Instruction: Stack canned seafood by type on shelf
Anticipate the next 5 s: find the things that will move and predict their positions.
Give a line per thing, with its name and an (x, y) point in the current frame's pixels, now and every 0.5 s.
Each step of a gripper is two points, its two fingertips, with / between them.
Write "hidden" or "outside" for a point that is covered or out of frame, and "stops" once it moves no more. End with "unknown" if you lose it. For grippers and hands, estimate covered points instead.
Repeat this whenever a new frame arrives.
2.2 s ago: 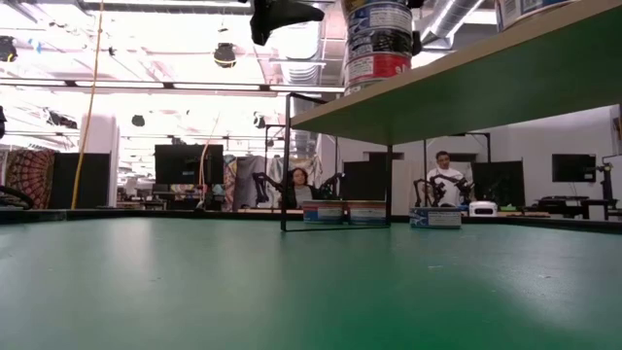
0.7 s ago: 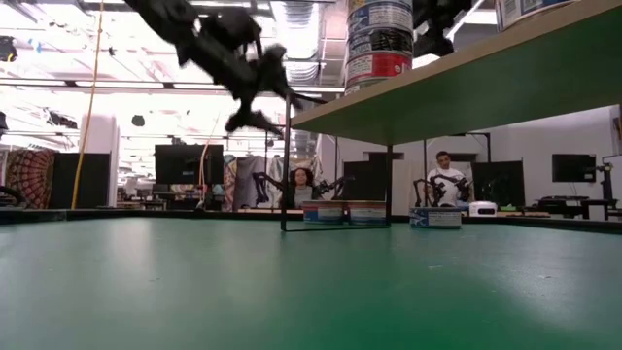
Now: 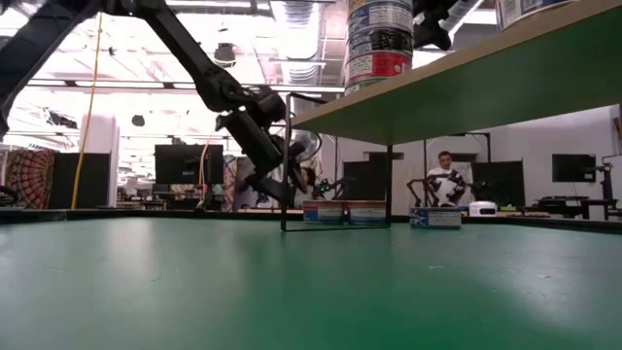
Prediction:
blue and red seafood can: (323, 212) (318, 211) (271, 200) (253, 201) (252, 201) (252, 201) (254, 201) (256, 201) (256, 201) stops
robot's left gripper: (288, 202)/(304, 192) (286, 210)/(295, 206) (233, 177)/(234, 177) (249, 150)/(250, 154) (265, 160)/(259, 168) (266, 180)/(278, 178) (254, 191)/(268, 187) (252, 191)/(267, 183) (249, 176)/(256, 164) (264, 168)/(254, 163) (256, 189)/(245, 185)
robot's right gripper: (380, 46)/(391, 63) (379, 45)/(389, 62) (379, 44)/(389, 61) (376, 38)/(385, 57) (374, 34)/(385, 55) (371, 26)/(381, 48) (370, 25)/(380, 47) (370, 22)/(378, 45) (370, 21)/(378, 44) (368, 17)/(377, 41) (368, 16)/(377, 41)

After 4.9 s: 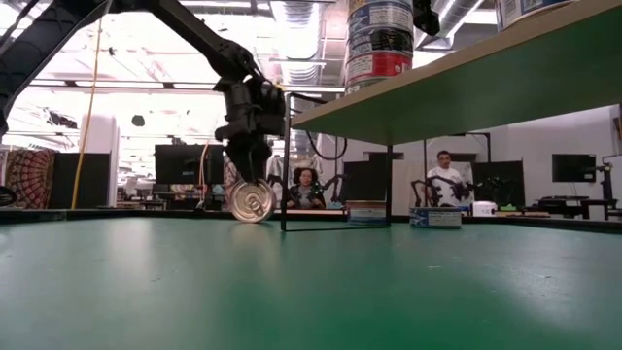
blue and red seafood can: (252, 201) (249, 200) (274, 148) (320, 59) hidden hidden hidden hidden hidden hidden hidden
robot's left gripper: (259, 185)/(248, 180) (252, 190)/(247, 189) (268, 146)/(269, 142) (323, 28)/(326, 10) outside outside outside outside outside outside outside
robot's right gripper: (368, 16)/(377, 41) (368, 16)/(376, 40) (383, 17)/(392, 40) outside/(376, 13) outside/(374, 9) outside outside outside outside outside outside

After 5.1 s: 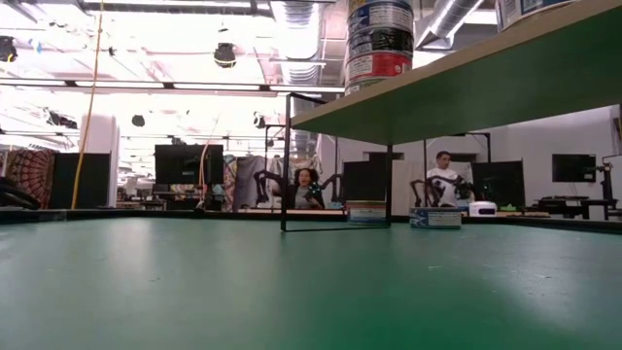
robot's left gripper: outside outside outside outside outside outside outside outside outside (120, 47)/outside outside

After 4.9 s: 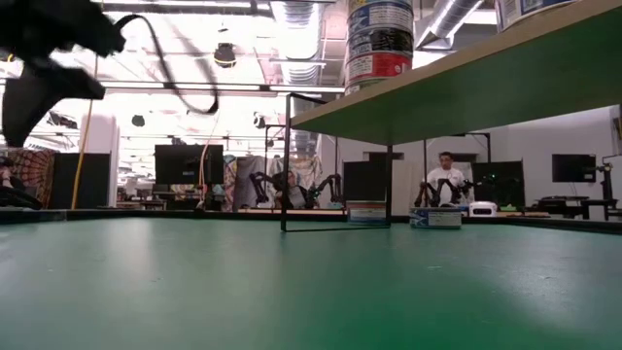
green and white seafood can: hidden hidden (5, 196) (10, 203) (16, 211) (32, 217) (87, 216) (108, 215) (111, 215) stops
robot's left gripper: (4, 139)/outside outside (1, 206)/outside (105, 150)/(98, 152) (52, 192)/(42, 191) (54, 205)/(54, 205) (101, 205)/(101, 205) (148, 172)/(148, 172) (139, 178)/(142, 175) (138, 203)/(136, 197) (135, 205)/(135, 205)

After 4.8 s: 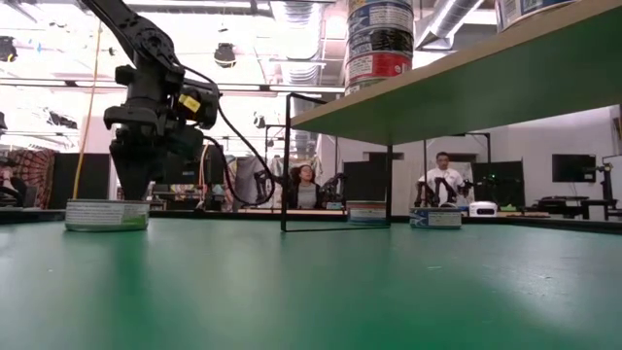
green and white seafood can: (107, 215) (123, 215) (84, 194) (74, 194) (64, 193) (84, 195) (116, 192) (198, 87) hidden hidden hidden
robot's left gripper: (132, 211)/(131, 208) (122, 206)/(122, 206) (103, 213)/(103, 213) (150, 169)/(150, 169) (106, 161)/(100, 156) (66, 178)/(58, 178) (103, 194)/(99, 195) (195, 100)/(188, 97) outside outside outside

